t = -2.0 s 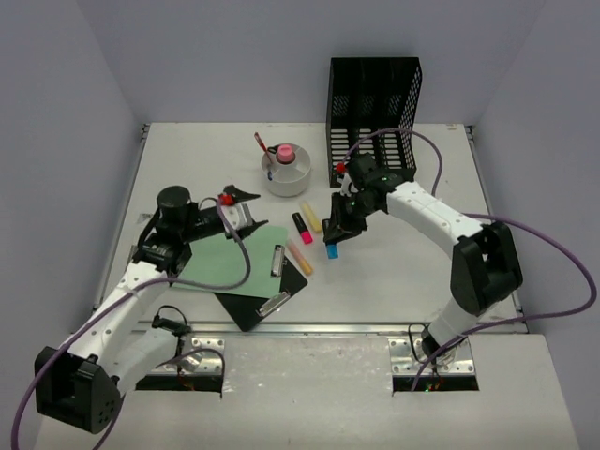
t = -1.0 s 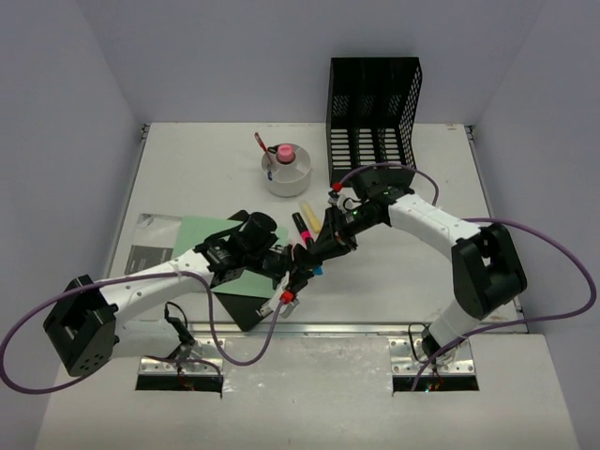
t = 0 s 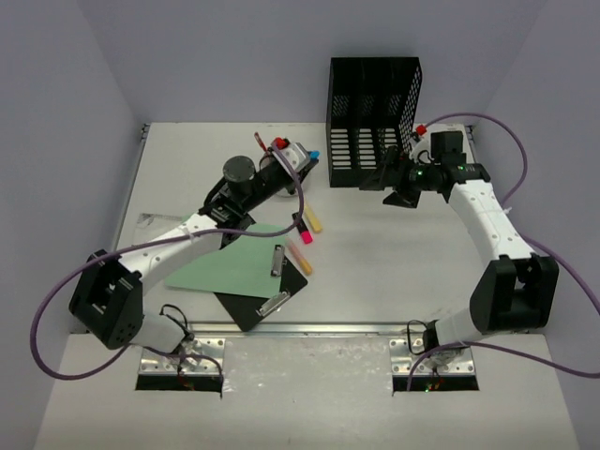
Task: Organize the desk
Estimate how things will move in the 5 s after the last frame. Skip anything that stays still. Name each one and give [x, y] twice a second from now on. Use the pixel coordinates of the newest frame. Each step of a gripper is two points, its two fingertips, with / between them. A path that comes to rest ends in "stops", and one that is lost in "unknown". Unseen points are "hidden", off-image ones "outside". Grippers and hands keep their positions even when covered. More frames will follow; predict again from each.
blue-capped black highlighter: [304, 164] [320, 136] hidden hidden [306, 146] hidden [299, 161] stops
robot's left gripper: [317, 157]/[319, 160] [327, 122]/[329, 124] [318, 125]/[320, 127] [312, 129]/[315, 130] [306, 133]/[309, 135] [299, 122]/[313, 129] [315, 123]/[316, 159] [314, 225]/[302, 233] [313, 235]/[303, 240] [313, 235]/[303, 240] [309, 240]/[305, 242]
robot's right gripper: [361, 188]/[381, 201] [362, 199]/[383, 210] [361, 202]/[382, 214] [361, 203]/[382, 214] [362, 203]/[382, 215] [362, 203]/[383, 214] [364, 217]/[386, 225] [374, 232]/[398, 236] [379, 235]/[404, 240] stops

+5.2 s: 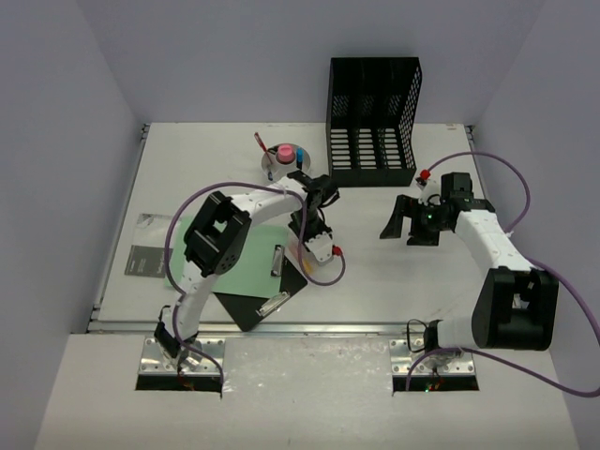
pink-capped black highlighter: hidden hidden hidden [307, 140] [307, 145] [305, 148] hidden [303, 159] stops
robot's left gripper: [313, 237]/[308, 239] [322, 159]/[324, 165] [308, 118]/[313, 122] [311, 126]/[316, 129] [311, 132]/[316, 135] [309, 134]/[314, 137] [306, 135]/[316, 142] [318, 125]/[327, 148] [312, 252]/[300, 266] [316, 272]/[303, 280] [312, 273]/[308, 276]

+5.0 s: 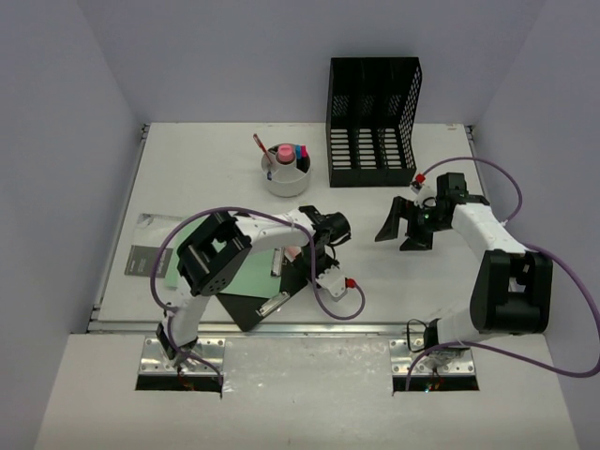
orange highlighter: [299, 260] [310, 241] [288, 165] [288, 162] [288, 165] [286, 170] [281, 174] stops
robot's left gripper: [312, 273]/[308, 276] [329, 247]/[327, 251] [290, 149]/[293, 153] [292, 145]/[294, 149] [293, 149]/[296, 153] [291, 148]/[296, 156] [301, 121]/[305, 132] [329, 214]/[323, 223] [321, 225]/[314, 232] [324, 228]/[315, 234] [321, 237]/[317, 240]

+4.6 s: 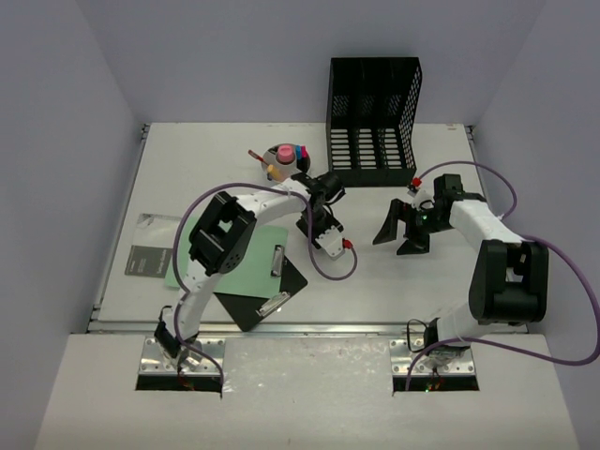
yellow highlighter: hidden hidden hidden [298, 157] [301, 155] [292, 154] [292, 154] [291, 159] [289, 167] [287, 172] [285, 173]
robot's left gripper: [324, 229]/[315, 235] [321, 239]/[317, 241] [338, 181]/[337, 188] [305, 141]/[307, 145] [303, 139]/[306, 143] [293, 138]/[296, 142] [293, 137]/[295, 142] [291, 142]/[294, 147] [290, 154]/[293, 158] [289, 155]/[293, 161] [280, 136]/[288, 147]

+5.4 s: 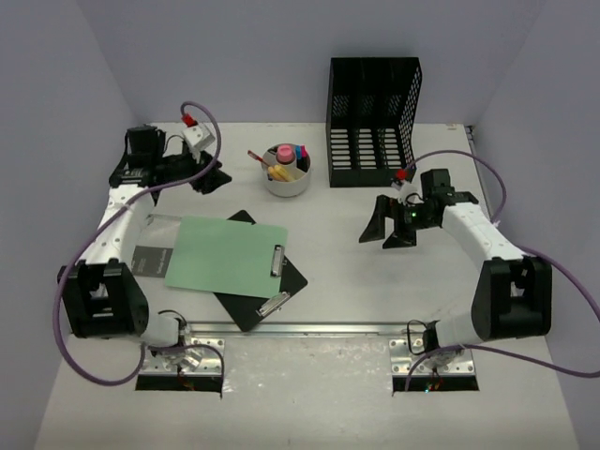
green clipboard: [228, 256] [228, 256] [228, 257] [224, 265] [220, 275] [220, 275] [220, 275] [220, 275] [220, 275] [224, 273] [246, 257]
black clipboard: [245, 271] [245, 271] [245, 271] [244, 273] [241, 279] [241, 279] [241, 279] [241, 279] [241, 279] [245, 278] [267, 268]
grey booklet in plastic sleeve: [176, 247] [176, 247] [176, 247] [176, 249] [174, 252] [174, 252] [174, 252] [174, 252] [174, 252] [176, 253] [188, 256]
robot's left gripper: [226, 166]/[232, 178] [219, 189]/[222, 198] [222, 195]/[222, 204] [225, 218]/[224, 224] [226, 225]/[225, 232] [197, 165]/[205, 177] [180, 177]/[195, 187] [183, 188]/[199, 198] [185, 192]/[200, 201] [185, 190]/[200, 200] [193, 191]/[214, 207]
robot's right gripper: [360, 240]/[381, 246] [337, 252]/[357, 254] [336, 252]/[356, 254] [335, 252]/[355, 254] [326, 252]/[343, 253] [283, 251]/[300, 248] [279, 272]/[298, 269] [270, 276]/[289, 272] [264, 278]/[282, 274] [272, 274]/[279, 273] [296, 248]/[303, 246]

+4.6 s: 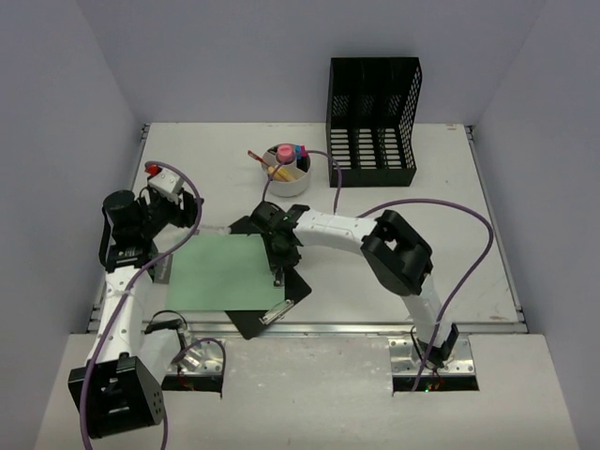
green clipboard: [226, 272] [249, 255] [248, 255] [238, 257] [260, 239] [288, 236] [285, 248] [282, 260] [285, 254] [286, 264] [283, 273]
black clipboard: [247, 278] [271, 268] [279, 270] stops
grey booklet in plastic sleeve: [177, 253] [190, 256] stops
robot's left gripper: [185, 190]/[201, 199] [197, 189]/[221, 209] [200, 183]/[223, 205] [199, 181]/[222, 202] [201, 171]/[223, 194] [236, 181]/[245, 210] [255, 190]/[260, 218] [282, 214]/[281, 223] [282, 222]/[282, 222] [279, 231]/[279, 231] [273, 239]/[273, 239]
robot's right gripper: [277, 270]/[284, 269] [297, 243]/[304, 240] [295, 245]/[301, 243] [282, 237]/[288, 234] [298, 207]/[303, 201] [317, 200]/[322, 192] [311, 205]/[315, 196] [301, 215]/[304, 207] [301, 221]/[310, 195] [325, 209]/[339, 186] [321, 250]/[328, 232]

